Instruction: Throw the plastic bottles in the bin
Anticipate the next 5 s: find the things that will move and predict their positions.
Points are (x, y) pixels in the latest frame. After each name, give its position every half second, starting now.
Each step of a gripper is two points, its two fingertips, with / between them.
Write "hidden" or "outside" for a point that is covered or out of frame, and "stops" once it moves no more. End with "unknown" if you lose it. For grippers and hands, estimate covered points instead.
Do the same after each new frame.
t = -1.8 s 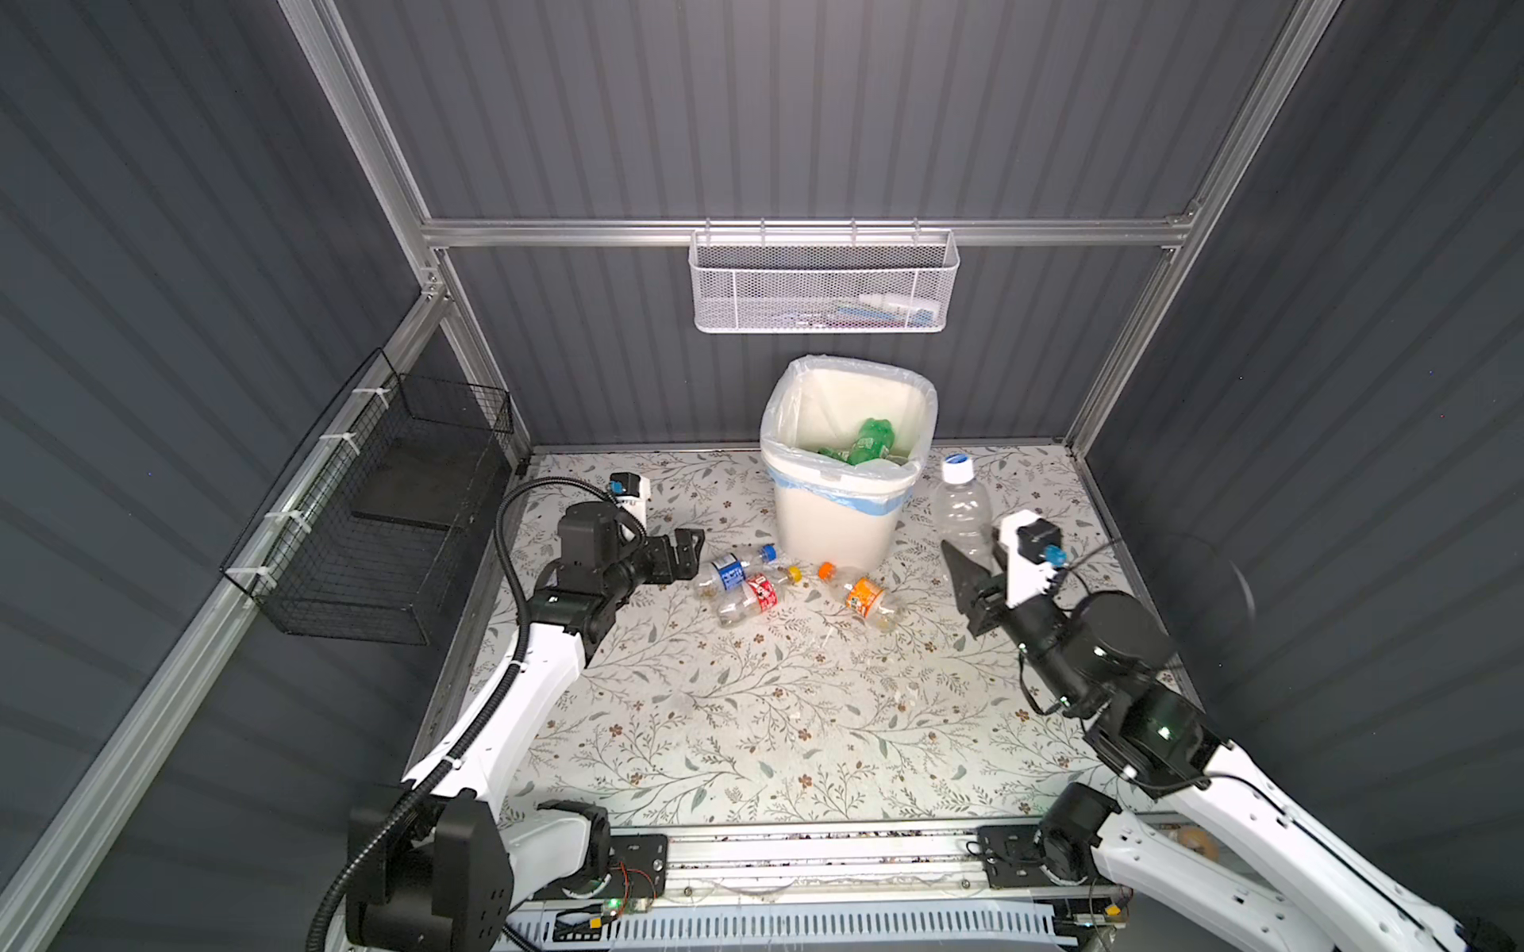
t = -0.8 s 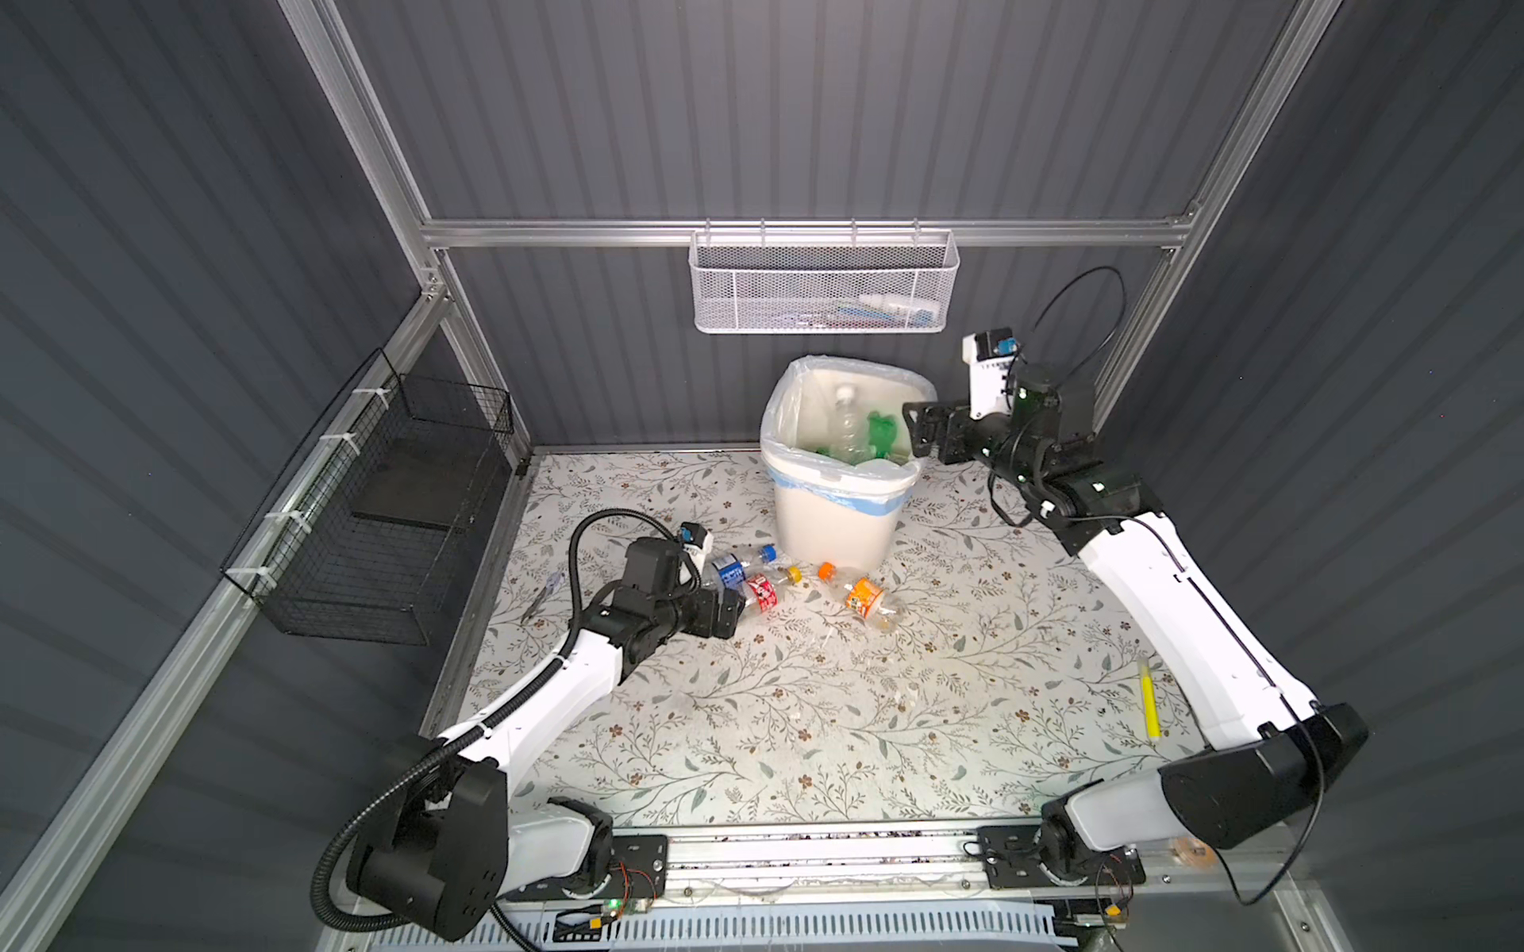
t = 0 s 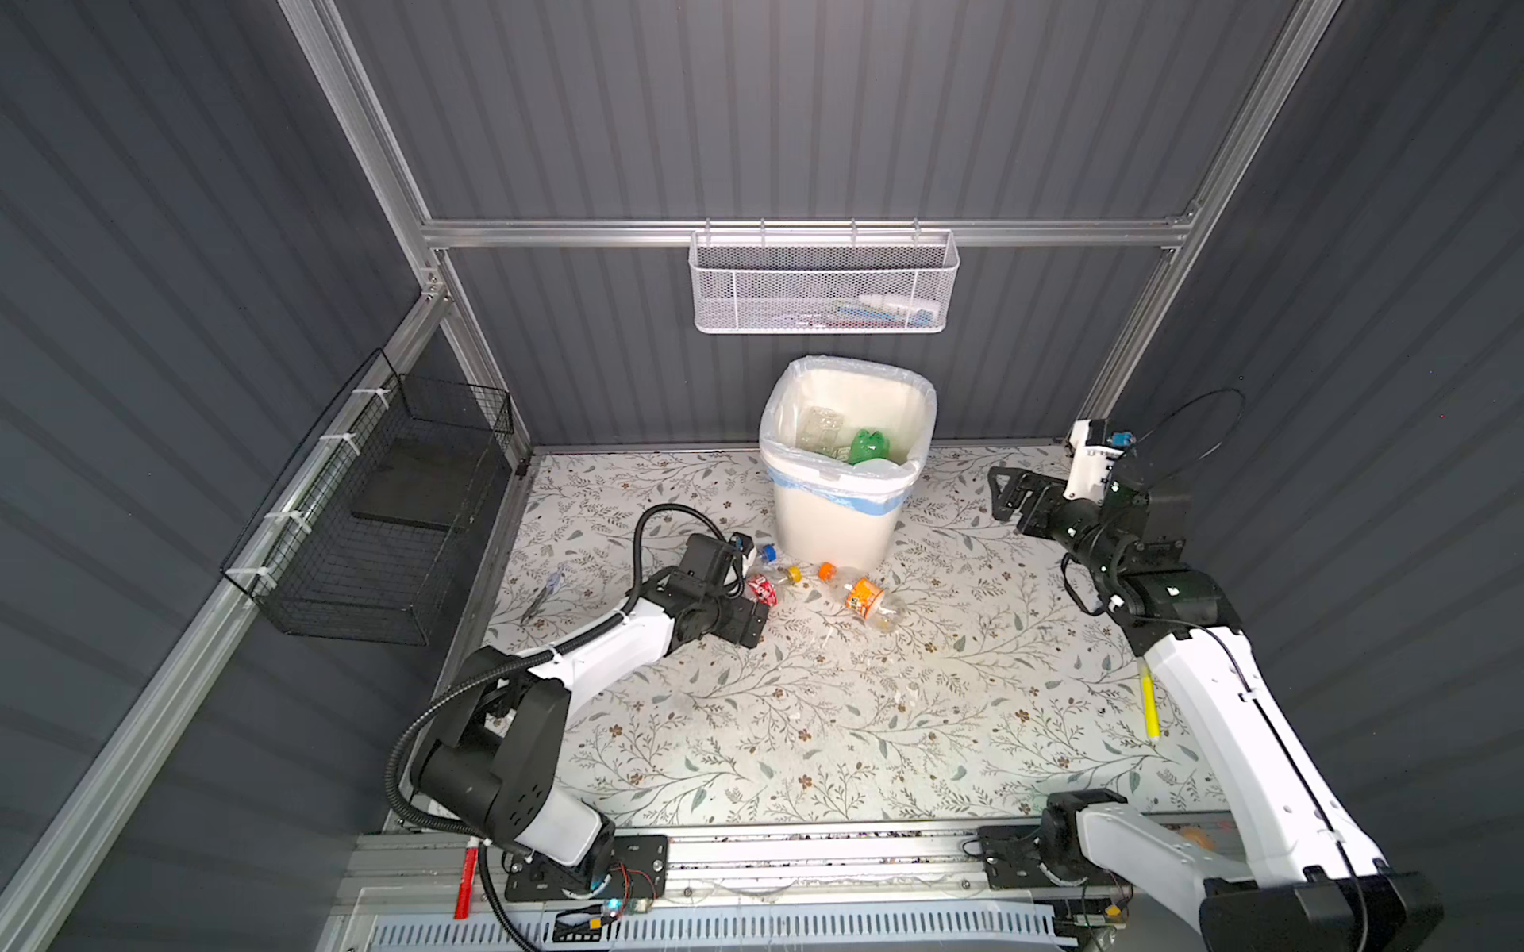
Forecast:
red-label bottle with yellow cap: (757, 595) (757, 595) (774, 599) (769, 579) (732, 469) (750, 404) (837, 412) (861, 416) stops
blue-label bottle with blue cap: (736, 569) (736, 569) (736, 569) (736, 569) (736, 569) (736, 569) (736, 569) (736, 569) (736, 569) (728, 561) (713, 508)
left gripper: (769, 607)/(755, 645) (787, 607)/(769, 641) (792, 609)/(771, 640) (776, 602)/(756, 635) (753, 497)/(713, 528) (732, 416)/(692, 448) (713, 391)/(707, 430) (713, 500)/(710, 534) (745, 557)/(730, 588) (745, 562)/(728, 591) (728, 524)/(709, 558)
right gripper: (991, 469)/(995, 512) (987, 471)/(993, 514) (986, 479)/(991, 520) (976, 505)/(983, 544) (973, 515)/(980, 553) (967, 520)/(975, 558) (957, 529)/(966, 565) (949, 538)/(959, 574) (940, 544)/(952, 576) stops

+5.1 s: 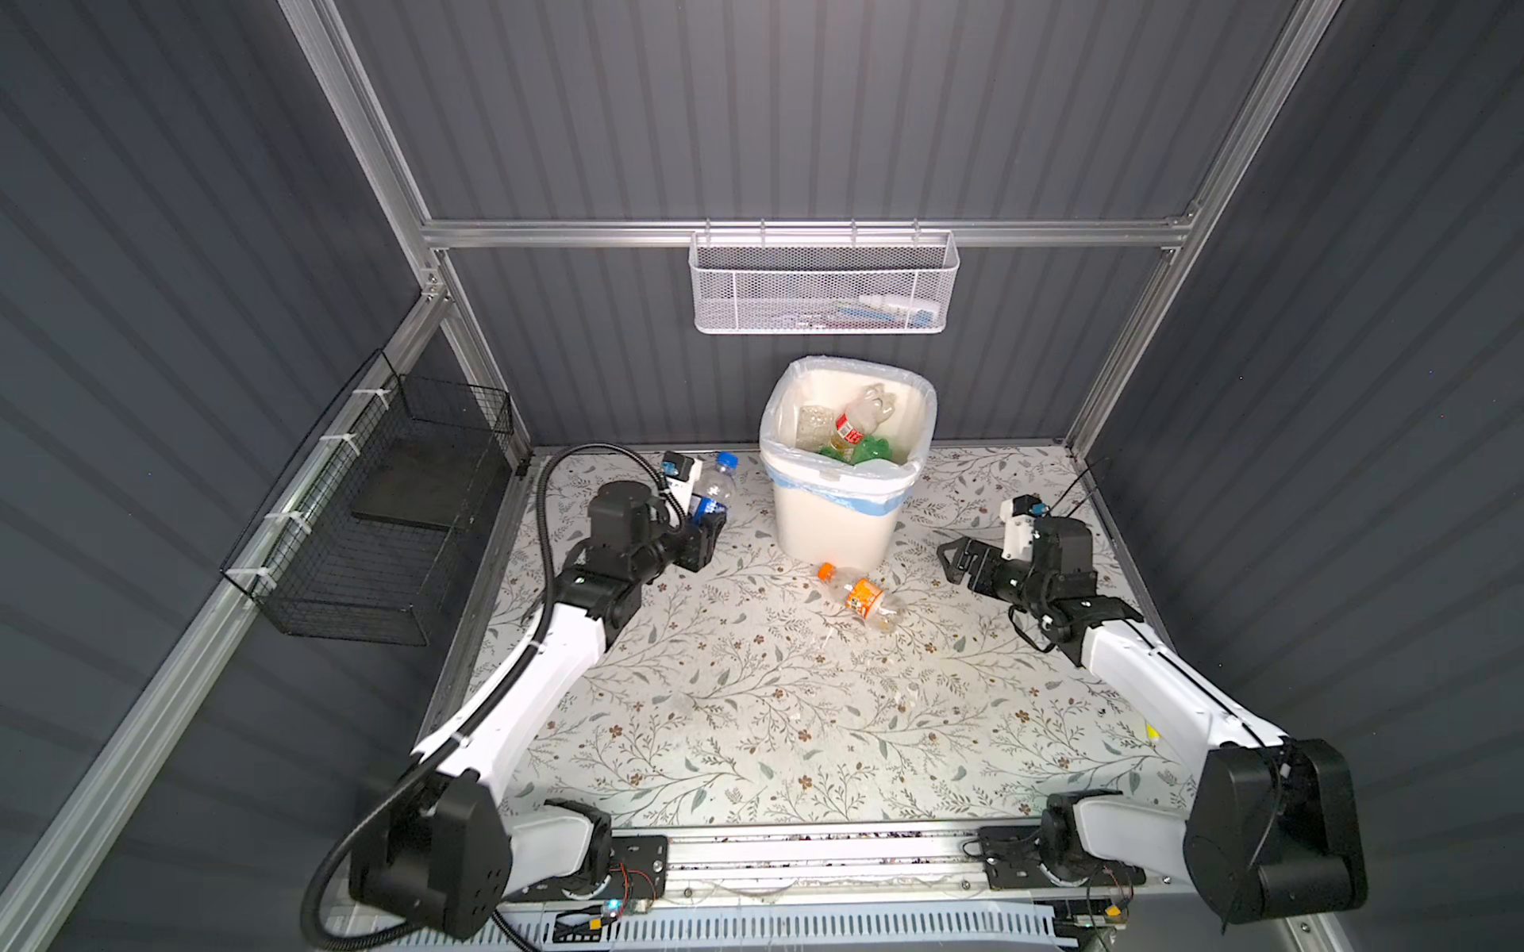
blue-label bottle with blue cap: (710, 495) (672, 372) (798, 371) hidden hidden hidden hidden hidden hidden hidden hidden
orange-label bottle with orange cap: (862, 595) (862, 595) (862, 595) (862, 595) (862, 595) (860, 595) (893, 591) (999, 522) (1014, 332) (852, 409) (847, 408)
left gripper: (724, 514)/(705, 550) (700, 403)/(641, 399) (790, 329)/(775, 382) (681, 333)/(676, 395) (657, 474)/(660, 512) (662, 481)/(662, 519) (664, 489)/(664, 527) (664, 494)/(664, 535) (662, 507)/(660, 550) (658, 513)/(659, 553) (637, 531)/(649, 569)
right gripper: (938, 547)/(950, 581) (938, 549)/(950, 585) (931, 556)/(942, 592) (886, 581)/(898, 614) (853, 593)/(869, 624) (845, 595)/(860, 628) (879, 601)/(902, 637) (970, 532)/(1021, 543) (981, 344)/(1046, 357) (905, 402)/(916, 448) (1006, 498)/(1002, 535)

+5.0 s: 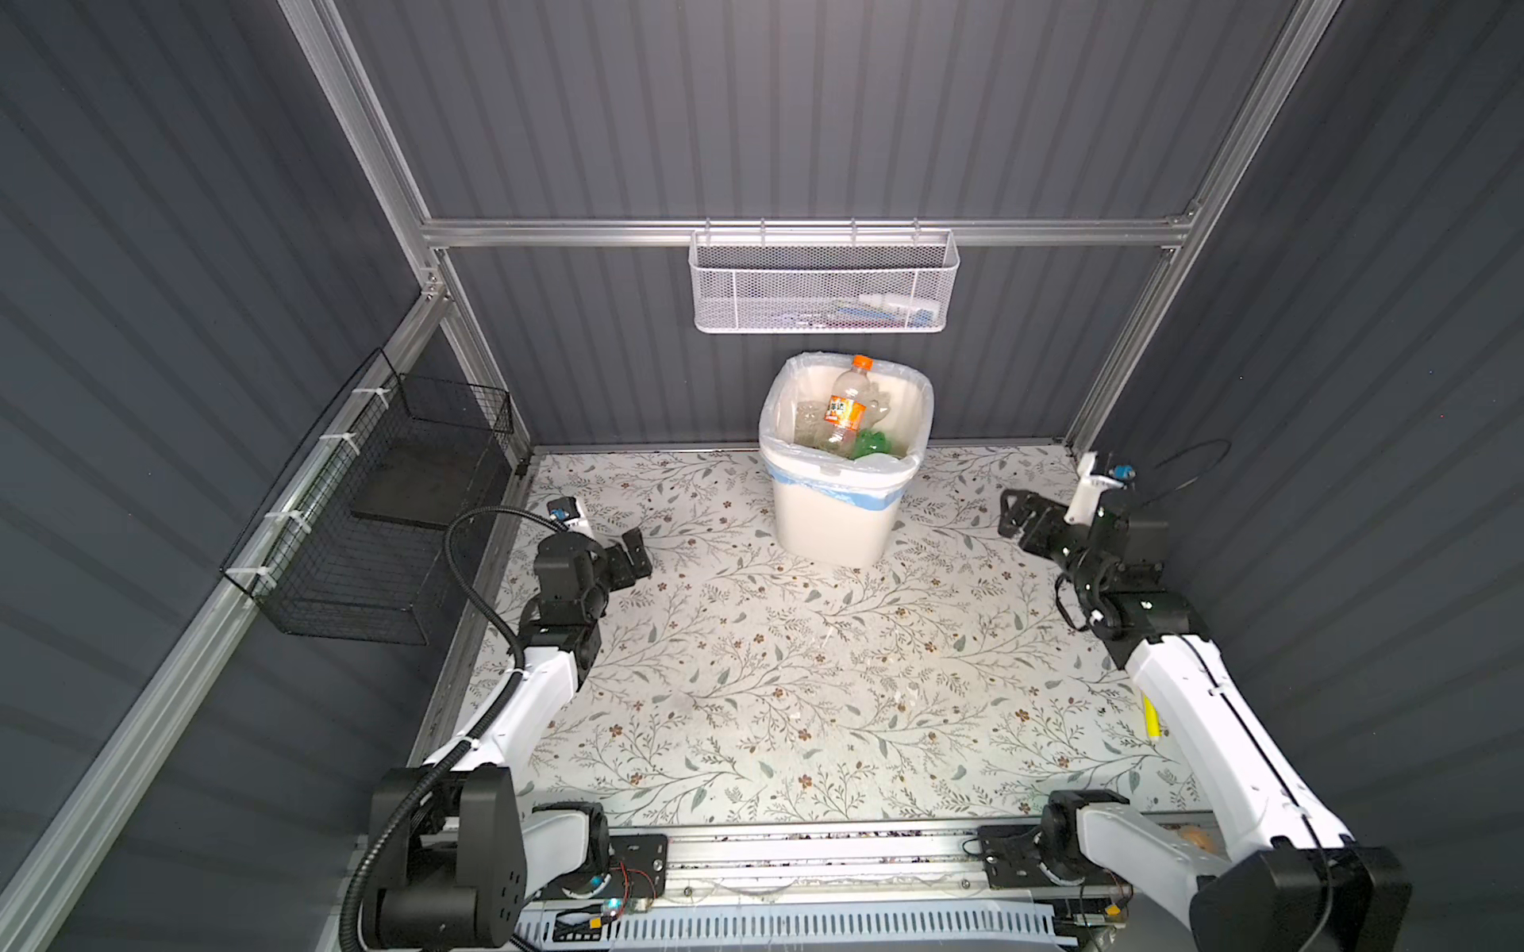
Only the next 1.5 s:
left gripper: (638, 528)/(650, 566) (620, 575)/(634, 609) (637, 581)/(647, 616) (643, 569)/(652, 607)
right gripper: (1002, 493)/(1000, 531) (1049, 566)/(1027, 598) (1028, 567)/(1011, 602) (1002, 564)/(993, 602)

